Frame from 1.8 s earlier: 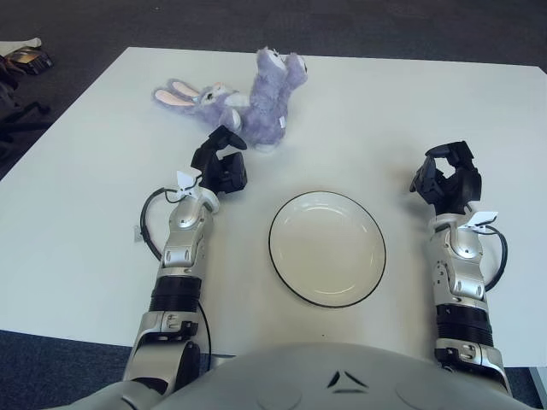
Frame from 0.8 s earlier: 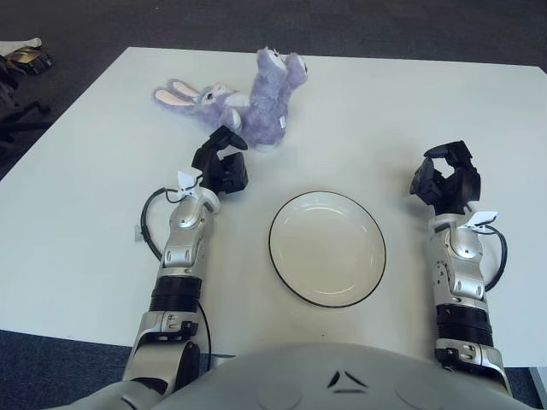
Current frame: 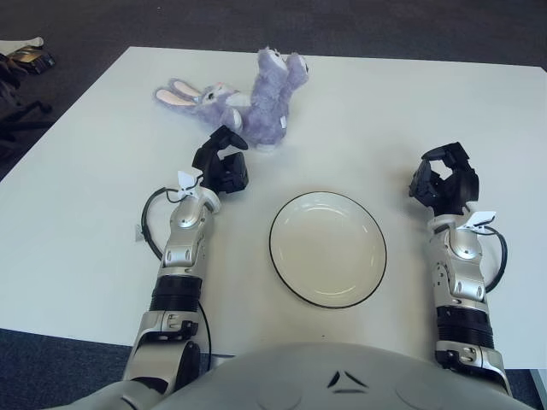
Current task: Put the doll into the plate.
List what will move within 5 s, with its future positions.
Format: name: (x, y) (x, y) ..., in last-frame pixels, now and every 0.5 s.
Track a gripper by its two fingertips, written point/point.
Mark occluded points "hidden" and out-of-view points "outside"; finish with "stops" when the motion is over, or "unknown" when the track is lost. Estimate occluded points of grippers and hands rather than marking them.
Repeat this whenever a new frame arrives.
left gripper: (240, 153)/(247, 148) (240, 153)/(247, 148) (241, 153)/(248, 148) (241, 153)/(248, 148) (240, 151)/(247, 145) (239, 149)/(246, 143) (241, 147)/(245, 137) (246, 145)/(246, 125) (243, 144)/(239, 112) (244, 147)/(227, 93) (245, 152)/(219, 80)

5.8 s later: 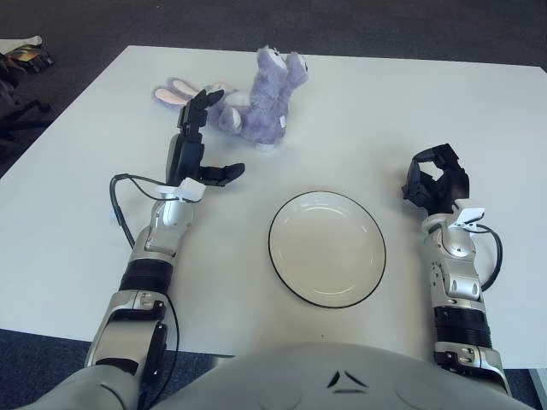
left gripper: (244, 165)/(223, 91) (243, 168)/(228, 93) (245, 163)/(238, 87) (249, 148)/(246, 70) (247, 137)/(248, 58) (246, 133)/(252, 56) (243, 132)/(257, 60) (240, 132)/(262, 63) (238, 132)/(264, 67) (238, 132)/(264, 70) (240, 131)/(263, 73)

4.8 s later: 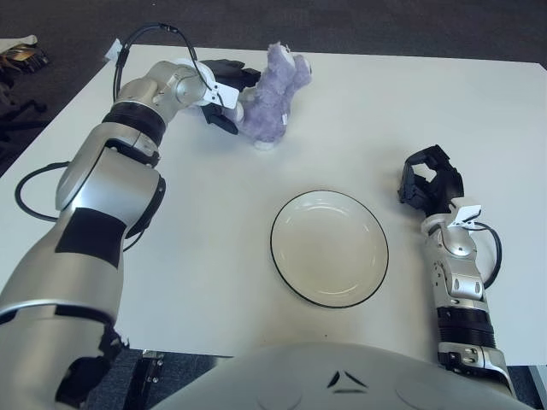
left gripper: (237, 133)/(262, 75) (245, 127)/(266, 70) (249, 126)/(264, 68) (250, 132)/(263, 77) (249, 137)/(262, 86) (249, 138)/(263, 89) stops
right gripper: (408, 165)/(406, 162) (406, 165)/(404, 162) (406, 165)/(403, 162) (405, 166)/(403, 163) (403, 168)/(400, 165) (402, 170)/(398, 167) (401, 171)/(397, 169) (400, 173)/(396, 171) stops

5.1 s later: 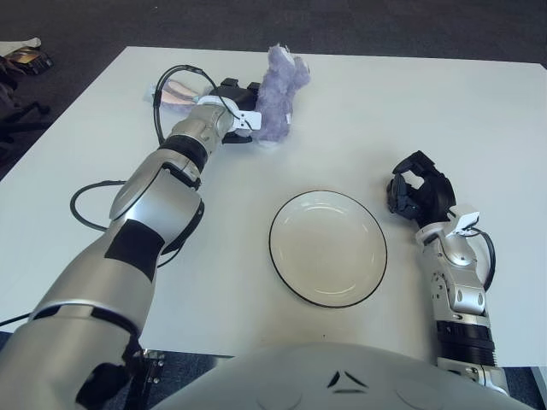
purple plush rabbit doll: (249, 102) (248, 102) (247, 102) (245, 102) (246, 102) (249, 100) (256, 99) (263, 94) (272, 93) (286, 104) (302, 122)
left gripper: (252, 139)/(261, 92) (254, 137)/(260, 93) (254, 135)/(260, 94) (252, 134)/(259, 95) (253, 133)/(260, 95) (257, 130)/(264, 92) (261, 128)/(269, 89) (264, 124)/(272, 83) (268, 123)/(277, 80) (271, 135)/(283, 89) (275, 153)/(289, 103)

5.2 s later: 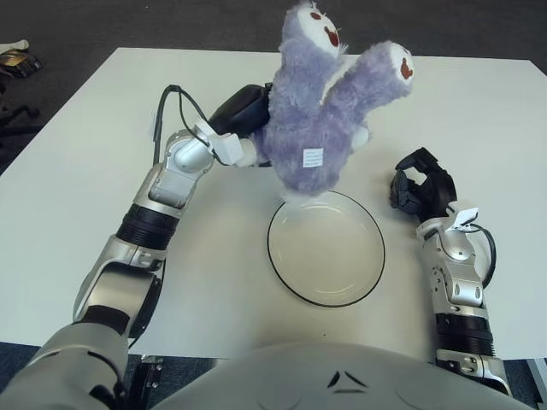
purple plush rabbit doll: (308, 130) (313, 145) (319, 159) (324, 169) (328, 176) (330, 186) (331, 196) (330, 203) (330, 207) (333, 208) (336, 208)
left gripper: (276, 161)/(291, 108) (278, 173)/(295, 123) (282, 185)/(303, 134) (287, 194)/(309, 143) (289, 199)/(314, 147) (290, 207)/(319, 151) (292, 216)/(327, 154) (290, 223)/(331, 159) (290, 230)/(331, 161) (293, 237)/(332, 163) (295, 241)/(333, 165)

